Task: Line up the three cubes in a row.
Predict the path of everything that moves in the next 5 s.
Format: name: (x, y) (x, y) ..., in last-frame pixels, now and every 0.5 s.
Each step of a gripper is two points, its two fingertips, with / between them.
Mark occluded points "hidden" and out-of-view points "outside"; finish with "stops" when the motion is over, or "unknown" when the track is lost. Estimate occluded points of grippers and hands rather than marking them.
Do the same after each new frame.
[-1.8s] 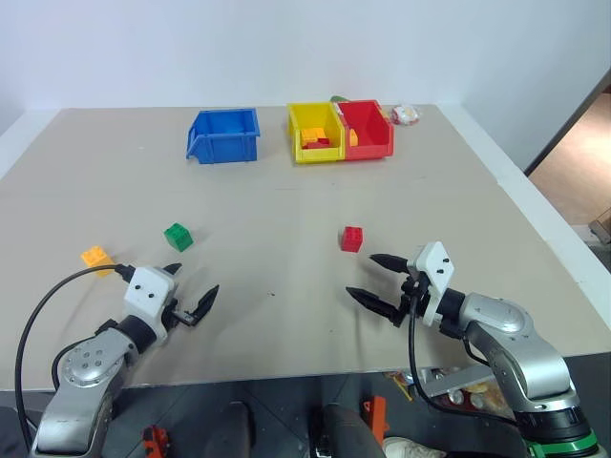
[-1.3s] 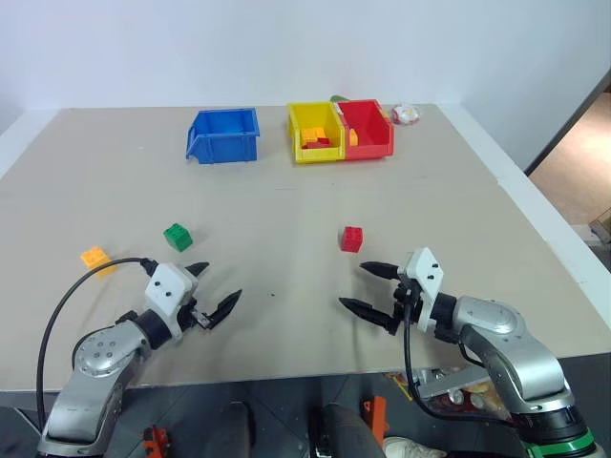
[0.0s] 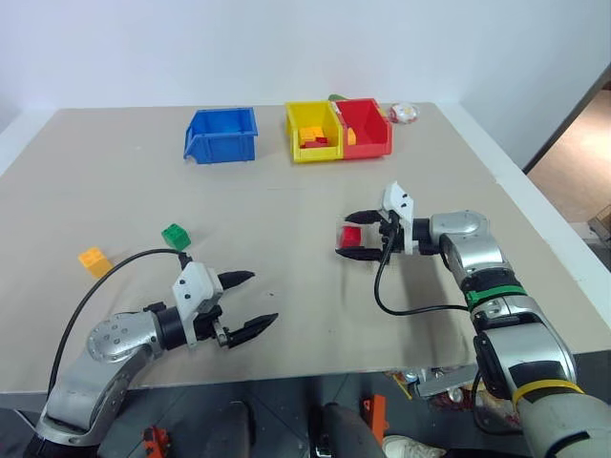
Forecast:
red cube: (351, 239) (348, 239) (324, 252) (308, 264) stops
green cube: (178, 238) (174, 238) (173, 239) (171, 239) (169, 239) (169, 239) (169, 239) (168, 238) (187, 240) (233, 260) (266, 274)
left gripper: (255, 274)/(279, 314) (248, 275)/(273, 313) (232, 276)/(259, 310) (223, 276)/(253, 309) (218, 272)/(249, 304) (152, 242)/(193, 261) (145, 230)/(181, 247) (159, 230)/(181, 243) (184, 231)/(201, 245) (232, 249)/(246, 269) (267, 262)/(278, 283)
right gripper: (345, 219)/(335, 251) (343, 226)/(335, 250) (318, 240)/(314, 263) (301, 252)/(300, 276) (296, 245)/(300, 278) (288, 216)/(291, 259) (285, 211)/(284, 256) (286, 209)/(285, 256) (287, 213)/(287, 260) (296, 225)/(299, 270) (304, 232)/(306, 275)

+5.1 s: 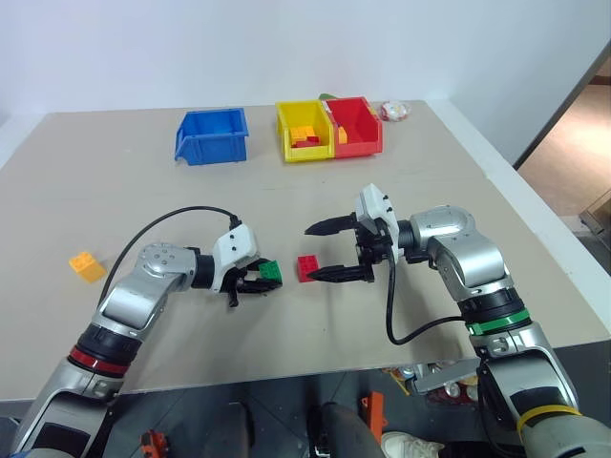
yellow cube: (88, 266) (88, 266) (88, 266) (88, 266) (88, 266) (89, 264) (104, 264) (166, 273) (221, 276) (225, 281) (226, 287)
left gripper: (271, 262)/(282, 283) (268, 264)/(277, 286) (255, 242)/(264, 281) (111, 192)/(160, 201) (18, 228)/(68, 221) (51, 255)/(97, 248) (86, 257)/(125, 253) (155, 265)/(181, 273) (216, 266)/(230, 286) (222, 270)/(232, 293) (224, 275)/(233, 299)
right gripper: (305, 232)/(306, 275) (306, 231)/(307, 274) (307, 231)/(308, 274) (306, 235)/(310, 278) (283, 210)/(282, 251) (282, 193)/(276, 232) (287, 193)/(282, 234) (291, 199)/(288, 240) (294, 211)/(295, 253) (301, 219)/(302, 260) (304, 222)/(305, 263)

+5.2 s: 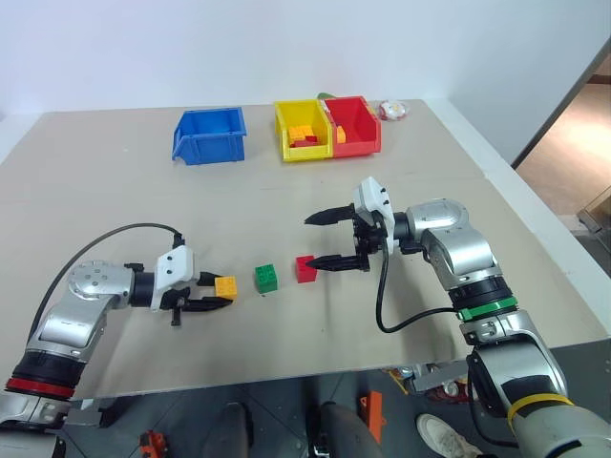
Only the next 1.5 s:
left gripper: (223, 278)/(233, 302) (219, 275)/(226, 303) (220, 266)/(225, 304) (226, 258)/(232, 302)

